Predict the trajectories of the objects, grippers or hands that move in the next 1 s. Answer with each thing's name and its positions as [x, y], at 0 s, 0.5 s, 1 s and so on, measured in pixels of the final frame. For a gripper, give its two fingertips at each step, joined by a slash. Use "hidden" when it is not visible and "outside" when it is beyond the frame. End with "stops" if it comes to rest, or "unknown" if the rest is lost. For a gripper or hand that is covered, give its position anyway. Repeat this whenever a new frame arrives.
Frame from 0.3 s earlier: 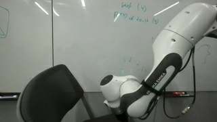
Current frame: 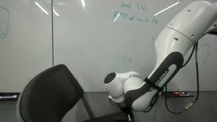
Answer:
black whiteboard eraser: [122, 117] [127, 101] [130, 89]
gripper: [132, 116]/[133, 121] [136, 98]/[137, 102] [139, 86]/[140, 89]

